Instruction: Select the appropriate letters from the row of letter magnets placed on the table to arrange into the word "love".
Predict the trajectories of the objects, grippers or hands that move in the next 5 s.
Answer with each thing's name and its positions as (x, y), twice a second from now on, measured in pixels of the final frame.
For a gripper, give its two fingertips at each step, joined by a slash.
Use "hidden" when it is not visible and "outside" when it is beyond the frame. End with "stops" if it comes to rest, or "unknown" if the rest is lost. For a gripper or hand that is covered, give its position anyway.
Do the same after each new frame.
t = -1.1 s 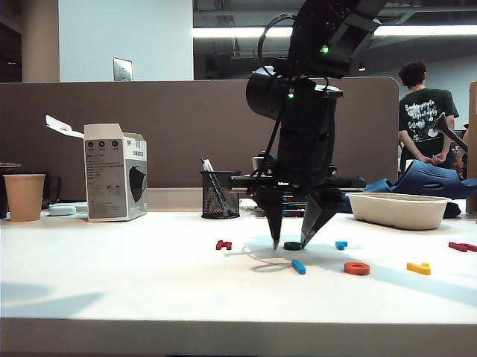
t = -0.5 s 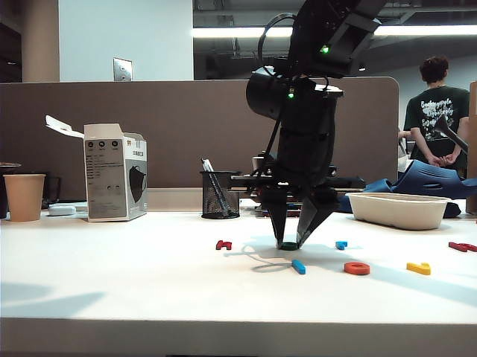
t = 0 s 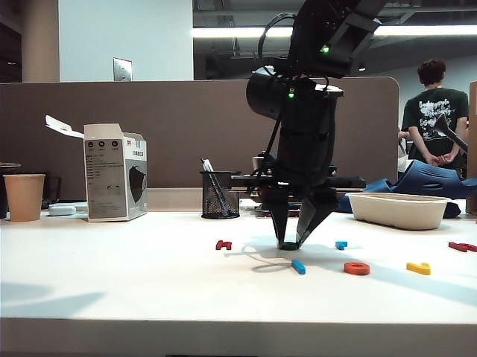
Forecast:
green letter e magnet: (289, 245) (301, 234) (322, 214) (354, 181) (380, 154) (445, 196) (468, 239) hidden (473, 267) stops
robot's right gripper: (280, 247)/(298, 247) (288, 243)/(306, 242) (298, 224)/(316, 224) (349, 178)/(368, 176) (368, 155)/(387, 152) (434, 195)/(456, 193) (457, 244)/outside (474, 269)/outside (465, 267)/outside (467, 270)/outside (466, 266)/outside

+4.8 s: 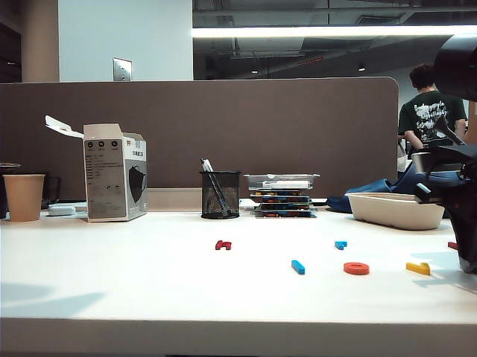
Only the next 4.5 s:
robot's right gripper: (466, 269)/outside (441, 223)/(472, 221) (465, 94)/(468, 94) outside outside outside outside outside outside outside

